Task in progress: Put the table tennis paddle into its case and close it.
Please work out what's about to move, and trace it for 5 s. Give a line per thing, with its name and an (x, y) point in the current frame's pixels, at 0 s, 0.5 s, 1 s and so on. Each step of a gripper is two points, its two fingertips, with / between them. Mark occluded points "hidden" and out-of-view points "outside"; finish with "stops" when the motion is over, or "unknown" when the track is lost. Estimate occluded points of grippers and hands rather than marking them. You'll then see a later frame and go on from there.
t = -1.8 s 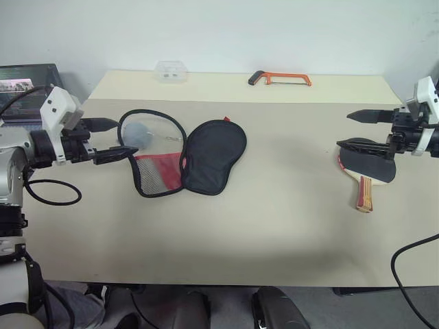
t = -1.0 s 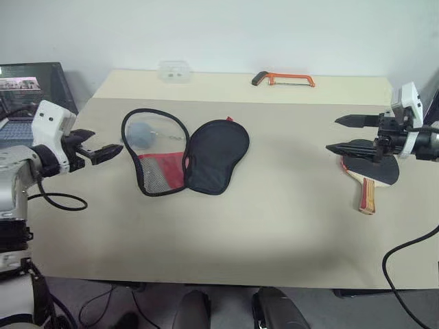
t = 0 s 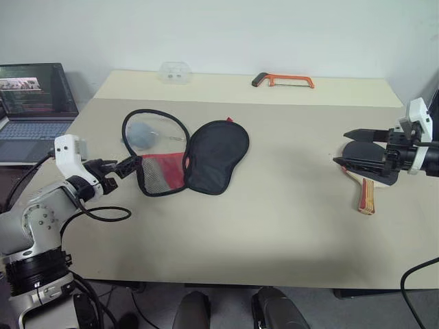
black and red paddle case: (185, 153) (204, 149) (224, 145) (247, 144) (274, 155) (274, 154) (268, 148) (268, 150) (265, 153) (259, 155) (257, 155)
blue and white plush keychain: (141, 136) (154, 134) (168, 132) (184, 128) (214, 131) (226, 135) (226, 137) (224, 136) (223, 135) (220, 134) (219, 135)
left gripper: (118, 162)/(142, 159) (158, 163)/(174, 161) (199, 163)/(206, 163) (240, 164)/(241, 167) (261, 173)/(262, 175) (250, 171)/(251, 173) (246, 168)/(246, 170) (247, 172)/(248, 176) (231, 171)/(240, 181) (200, 157)/(218, 180) (207, 151)/(223, 178)
right gripper: (343, 135)/(333, 159) (346, 135)/(335, 159) (349, 134)/(338, 159) (353, 133)/(340, 159) (359, 133)/(345, 159) (361, 135)/(347, 162) (361, 137)/(348, 164) (359, 142)/(345, 167) (368, 154)/(353, 169) (384, 170)/(367, 172) (376, 179)/(360, 181)

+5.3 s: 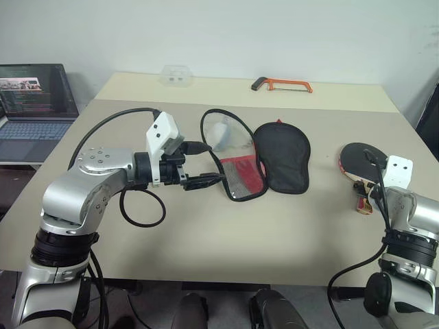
table tennis paddle: (366, 173) (356, 158) (324, 110) (298, 122) (287, 136) (284, 143) (283, 146) (284, 147) (285, 148) (286, 148) (289, 149)
left gripper: (212, 147)/(226, 177) (210, 147)/(225, 175) (209, 147)/(222, 174) (208, 149)/(223, 177) (208, 152)/(222, 179) (207, 153)/(222, 180) (207, 153)/(222, 180) (208, 153)/(222, 181) (196, 156)/(207, 177) (173, 162)/(181, 173) (198, 162)/(200, 164)
right gripper: (371, 185)/(355, 186) (360, 172)/(349, 173) (329, 128)/(318, 130) (306, 140)/(294, 141) (297, 152)/(285, 153) (293, 158)/(282, 160) (293, 161)/(281, 163) (297, 163)/(277, 164) (316, 151)/(297, 162) (341, 135)/(326, 162) (327, 143)/(316, 174)

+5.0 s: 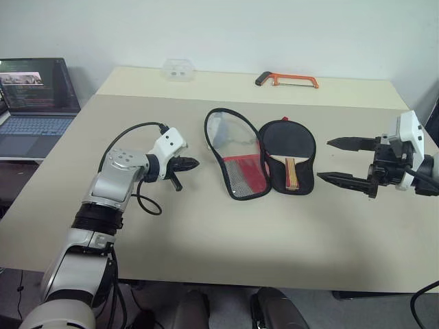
table tennis paddle: (289, 149) (292, 149) (292, 149) (288, 149) (288, 149) (287, 149) (281, 149) (279, 151) (279, 167) (272, 195) (265, 212)
black and red paddle case: (261, 154) (269, 152) (289, 155) (286, 155) (287, 155) (286, 155) (279, 155) (278, 157) (278, 174) (271, 203) (265, 222)
blue and white plush keychain: (218, 132) (220, 131) (219, 132) (216, 133) (216, 133) (215, 133) (210, 134) (211, 134) (214, 135) (219, 142) (223, 155)
left gripper: (198, 162)/(200, 164) (246, 159)/(247, 162) (280, 160)/(281, 163) (273, 116)/(279, 126) (237, 136)/(245, 157) (212, 159)/(221, 184) (214, 162)/(223, 187) (215, 162)/(224, 188) (216, 164)/(224, 191) (216, 167)/(223, 194) (215, 170)/(222, 198)
right gripper: (327, 143)/(316, 174) (329, 147)/(316, 178) (353, 142)/(332, 172) (339, 156)/(331, 155) (321, 165)/(320, 169) (307, 173)/(309, 179) (285, 168)/(289, 179) (286, 171)/(287, 180) (287, 188)/(285, 197) (283, 217)/(280, 228) (277, 236)/(274, 248)

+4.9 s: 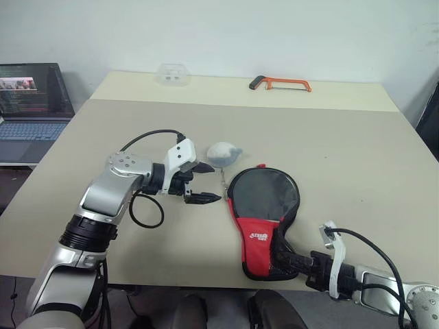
table tennis paddle: (265, 211) (265, 215) (264, 219) (266, 220) stops
black and red paddle case: (265, 221) (264, 226) (264, 230) (265, 231) stops
blue and white plush keychain: (223, 154) (222, 157) (222, 159) (224, 158) (229, 157) (231, 156) (229, 156) (231, 155) (240, 149) (249, 143) hidden
left gripper: (215, 170)/(222, 197) (215, 171)/(222, 198) (215, 171)/(222, 198) (217, 170)/(223, 198) (214, 154)/(224, 180) (221, 123)/(235, 145) (231, 136)/(241, 159) (226, 143)/(233, 164) (238, 140)/(241, 157) (251, 137)/(249, 149) (275, 142)/(269, 151)
right gripper: (277, 234)/(274, 247) (276, 241)/(273, 254) (275, 247)/(273, 260) (273, 263)/(269, 273) (322, 222)/(305, 238) (267, 168)/(248, 188) (255, 190)/(236, 206) (253, 190)/(233, 204) stops

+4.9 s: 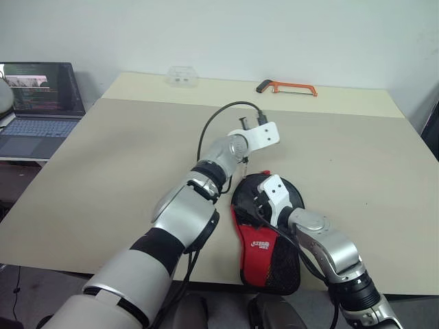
blue and white plush keychain: hidden (303, 159) (300, 182) (303, 180) (306, 172) (308, 168) (309, 168) (309, 168) (312, 168) stops
left gripper: (268, 138)/(262, 147) (307, 158)/(297, 164) (304, 180)/(294, 186) (292, 167)/(276, 177) (263, 123)/(256, 152) (241, 139)/(245, 170) (256, 177)/(268, 200) (258, 185)/(270, 207) (265, 189)/(278, 212) (272, 192)/(285, 217) (272, 192)/(285, 217)
right gripper: (252, 191)/(232, 206) (247, 193)/(227, 210) (244, 197)/(226, 213) (241, 196)/(223, 212) (244, 197)/(228, 216) (282, 178)/(272, 209) (321, 161)/(317, 191) (319, 153)/(320, 183) (311, 154)/(313, 182) (303, 158)/(304, 181) (305, 162)/(305, 176)

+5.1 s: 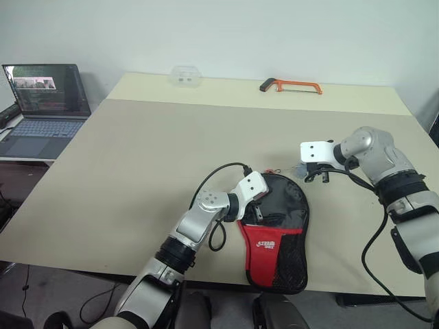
blue and white plush keychain: (314, 169) (353, 184) (366, 229) (362, 273) (358, 316) hidden (346, 271) (350, 267) (363, 265) (364, 266) (359, 260)
left gripper: (272, 192)/(285, 217) (274, 195)/(288, 219) (276, 195)/(289, 220) (276, 193)/(288, 218) (276, 192)/(288, 216) (274, 191)/(286, 215) (273, 190)/(283, 214) (262, 185)/(272, 210) (217, 169)/(226, 195) (177, 160)/(183, 190) (147, 150)/(158, 175)
right gripper: (305, 163)/(305, 175) (345, 178)/(345, 189) (359, 223)/(362, 236) (355, 266)/(359, 278) (350, 309)/(357, 320) (345, 300)/(352, 308) (339, 262)/(347, 282) (340, 241)/(352, 275) (373, 185)/(383, 219) (400, 159)/(396, 184) (415, 167)/(412, 197)

